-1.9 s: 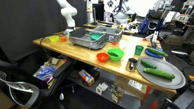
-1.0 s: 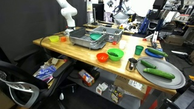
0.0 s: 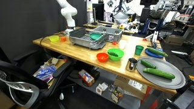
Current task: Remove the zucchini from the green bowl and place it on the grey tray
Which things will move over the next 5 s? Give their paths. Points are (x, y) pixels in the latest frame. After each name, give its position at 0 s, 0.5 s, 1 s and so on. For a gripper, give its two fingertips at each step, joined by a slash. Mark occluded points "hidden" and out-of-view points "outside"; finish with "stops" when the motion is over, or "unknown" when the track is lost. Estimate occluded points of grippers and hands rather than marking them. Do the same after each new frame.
gripper: (142, 26)/(141, 29) (136, 27)/(133, 32) (126, 34)/(123, 39) (125, 35)/(121, 40) (124, 34)/(121, 40) (119, 40)/(117, 46) (117, 45)/(116, 52) (116, 45)/(116, 52) (116, 48)/(115, 55) (116, 49)/(114, 55) (114, 52)/(113, 58)

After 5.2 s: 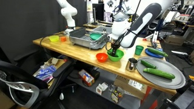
small dark green zucchini: (113, 54) (113, 54) (113, 53) (112, 51) (110, 48) (111, 44) (118, 39) (123, 37) (123, 37) (126, 38) (129, 40)
gripper: (114, 52)/(113, 58) (113, 55)/(113, 57) (113, 54)/(113, 55) (113, 51)/(112, 53) (110, 49)/(109, 50) (110, 44)/(109, 46) (118, 39)/(117, 41) (123, 37)/(122, 39) (123, 37)/(123, 39) (124, 39)/(123, 40) (131, 41)/(130, 42)

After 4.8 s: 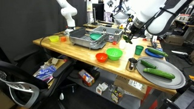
small dark green zucchini: (127, 40) (132, 40) (132, 40) (135, 43) (141, 46) (141, 46) (145, 47) (156, 54) (155, 60) (153, 61) (151, 63)
gripper: (127, 40)/(127, 42) (133, 40)/(132, 42) (132, 40)/(131, 42) (135, 43)/(134, 45) (140, 46)/(139, 48) (140, 46)/(139, 48) (145, 47)/(144, 49) (155, 54)/(154, 56) (155, 61)/(154, 62) (152, 62)/(151, 64) (152, 61)/(150, 63)

